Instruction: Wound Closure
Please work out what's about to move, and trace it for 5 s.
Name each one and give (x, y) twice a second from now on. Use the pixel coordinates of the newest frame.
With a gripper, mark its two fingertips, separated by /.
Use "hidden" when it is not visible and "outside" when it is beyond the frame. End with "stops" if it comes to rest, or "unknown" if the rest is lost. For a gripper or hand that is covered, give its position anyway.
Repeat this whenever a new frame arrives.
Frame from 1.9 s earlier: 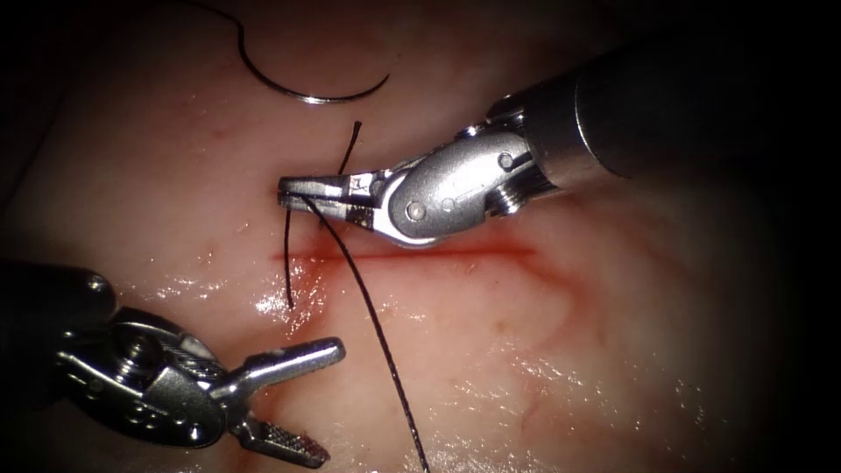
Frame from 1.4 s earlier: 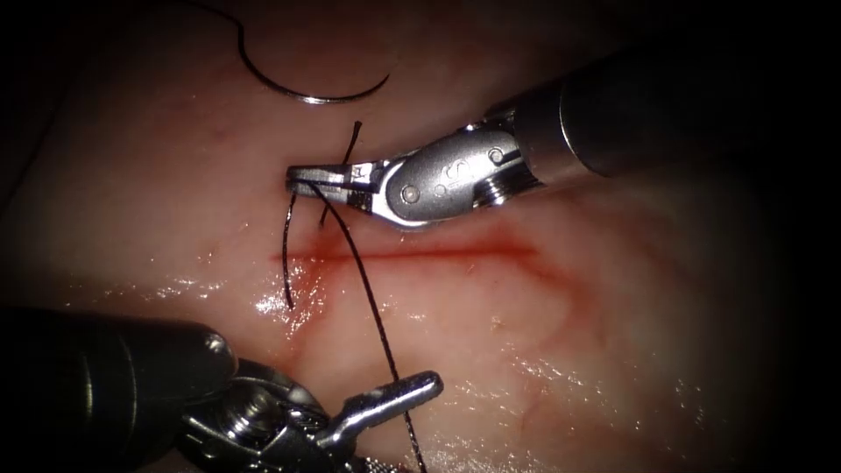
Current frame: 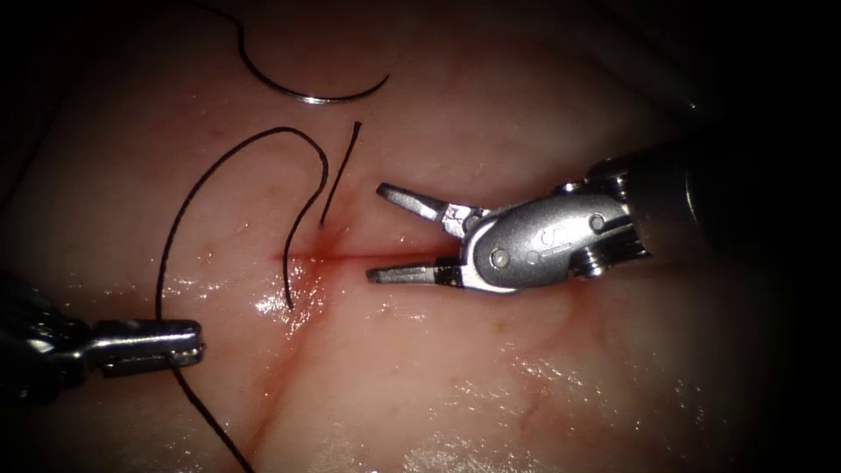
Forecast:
black suture thread: (240, 250) (321, 256) (268, 250) (261, 254) (248, 251) (226, 223) (247, 228) (271, 236) (298, 266) (316, 272) (314, 278)
left gripper: (202, 331)/(202, 355) (343, 318)/(342, 339) (252, 343)/(251, 365) (231, 426)/(227, 443) (209, 399)/(202, 415) (168, 221)/(160, 243) (175, 207)/(167, 224) (190, 207)/(182, 220) (261, 280)/(252, 295) (288, 320)/(277, 337) (282, 333)/(270, 350)
right gripper: (378, 189)/(368, 276) (368, 166)/(364, 261) (365, 114)/(356, 209) (334, 59)/(332, 75) (208, 84)/(208, 99) (150, 167)/(151, 183) (201, 207)/(203, 223) (246, 233)/(248, 249) (230, 152)/(227, 170) (198, 153)/(190, 170) (209, 149)/(181, 217)

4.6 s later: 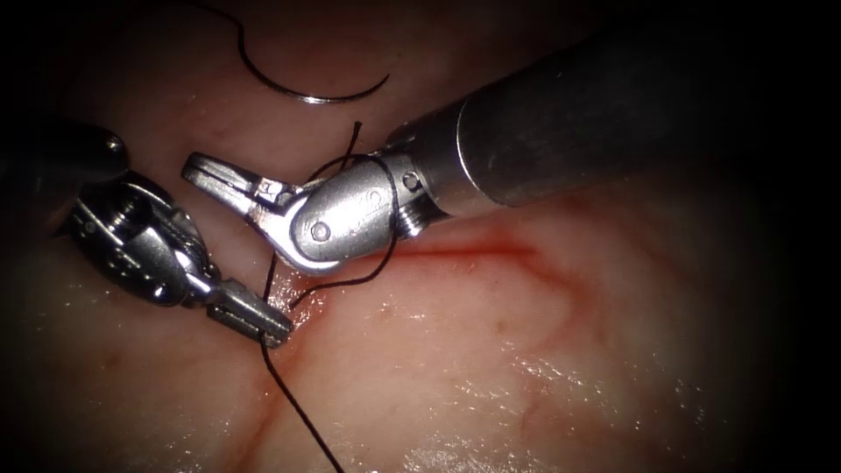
black suture thread: (319, 272) (313, 280) (286, 282) (284, 278) (281, 273) (281, 271) (286, 270) (301, 272) (314, 277) (326, 280) (342, 280)
left gripper: (290, 327)/(280, 344) (280, 335)/(268, 351) (251, 236)/(238, 254) (249, 205)/(237, 221) (247, 173)/(237, 189) (245, 184)/(234, 201) (246, 233)/(235, 249) (277, 284)/(265, 298) (293, 279)/(282, 295) (301, 261)/(291, 277) (317, 244)/(307, 260)
right gripper: (192, 158)/(183, 175) (213, 147)/(180, 227) (226, 166)/(208, 231) (220, 203)/(212, 260) (214, 241)/(216, 289) (222, 243)/(226, 287) (248, 213)/(245, 257) (254, 191)/(241, 232) (272, 175)/(245, 216) (298, 165)/(264, 204) (322, 166)/(288, 199)

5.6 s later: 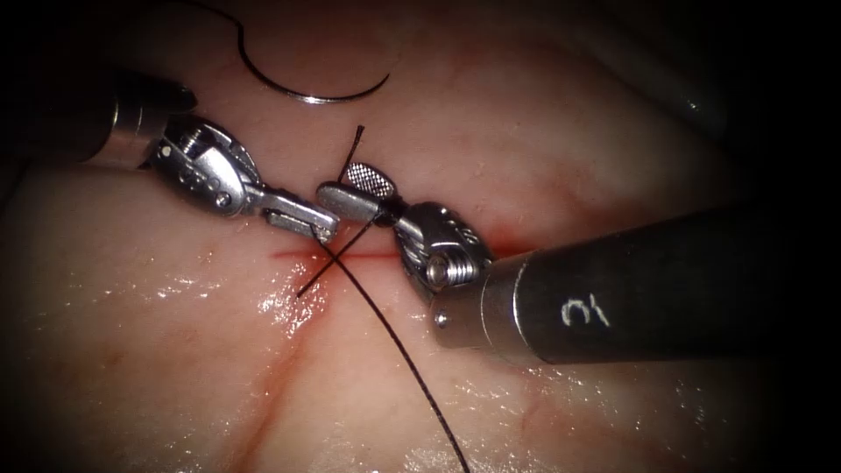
black suture thread: (361, 280) (366, 276) (362, 270) (363, 252) (386, 218) (400, 197) (385, 198) (381, 202) (384, 204) (380, 206) (380, 210)
left gripper: (336, 223)/(327, 239) (344, 220)/(334, 235) (328, 202)/(320, 217) (318, 142)/(312, 157) (343, 57)/(337, 73) (360, 8)/(355, 24) outside outside outside outside outside
right gripper: (350, 168)/(318, 192) (358, 156)/(331, 174) (358, 146)/(341, 156) (340, 174)/(330, 182) (307, 207)/(296, 216) (302, 238)/(289, 248) (278, 290)/(264, 301) (254, 324)/(240, 335) (257, 346)/(243, 355) (257, 355)/(241, 364) (272, 342)/(245, 368)

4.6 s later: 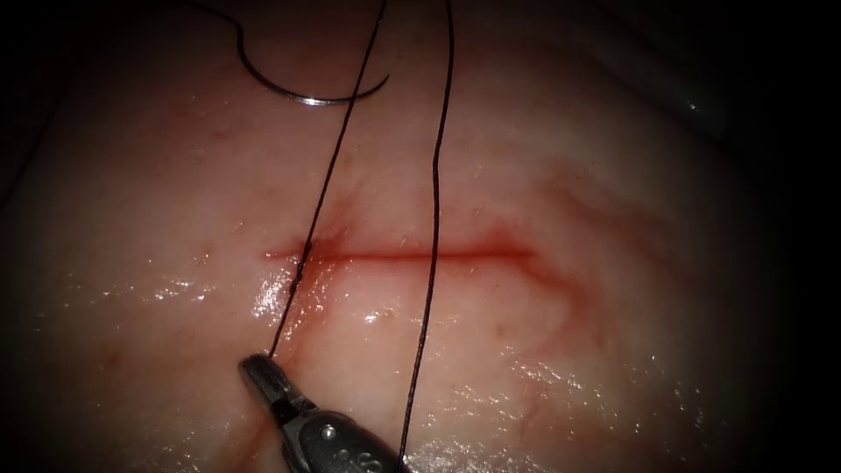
black suture thread: (378, 206) (380, 211) (382, 216) (368, 230) (336, 261) (323, 281) (325, 282) (328, 282) (321, 279) (326, 276) (337, 280)
left gripper: outside outside outside (315, 73)/(308, 89) (273, 141)/(264, 160) (253, 187)/(244, 208) (244, 204)/(237, 224) (236, 221)/(230, 240) (219, 224)/(215, 244) (226, 199)/(222, 219) (244, 193)/(241, 212)
right gripper: (256, 356)/(240, 365) (276, 338)/(246, 369) (296, 320)/(251, 372) (309, 275)/(257, 340) (296, 210)/(264, 253) (262, 187)/(256, 199) (232, 183)/(228, 196) (202, 178)/(200, 194) (200, 170)/(199, 187) (231, 205)/(234, 223) (233, 245)/(240, 264)

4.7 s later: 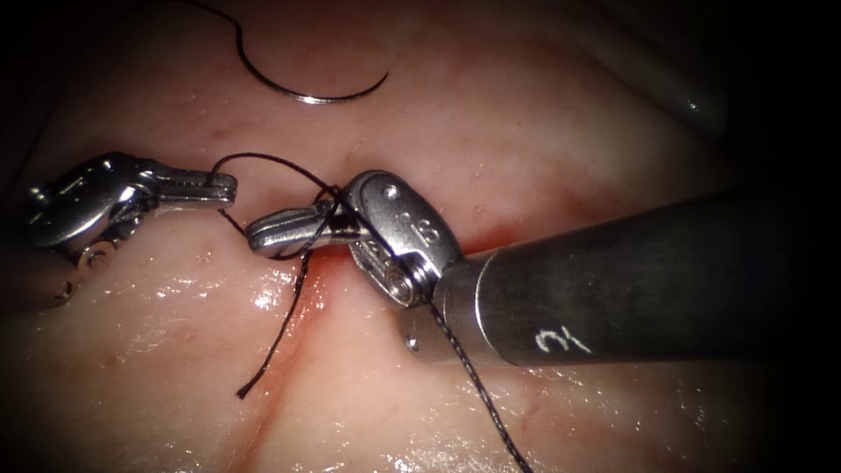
black suture thread: (334, 275) (339, 284) (340, 290) (341, 294) (341, 292) (340, 299) (338, 301) (327, 307) (284, 344) (274, 331) (274, 323)
left gripper: (236, 184)/(233, 204) (250, 200)/(247, 218) (247, 211)/(244, 231) (245, 220)/(241, 240) (242, 220)/(238, 240) (238, 228)/(235, 248) (235, 233)/(233, 252) (221, 256)/(217, 276) (206, 371)/(201, 390) outside outside
right gripper: (247, 231)/(254, 250) (223, 255)/(231, 273) (200, 266)/(229, 316) (182, 287)/(230, 361) (189, 341)/(247, 403) (211, 366)/(262, 410) (231, 392)/(244, 402) (243, 368)/(254, 377) (289, 271)/(298, 282) (299, 226)/(309, 237) (305, 194)/(314, 206)

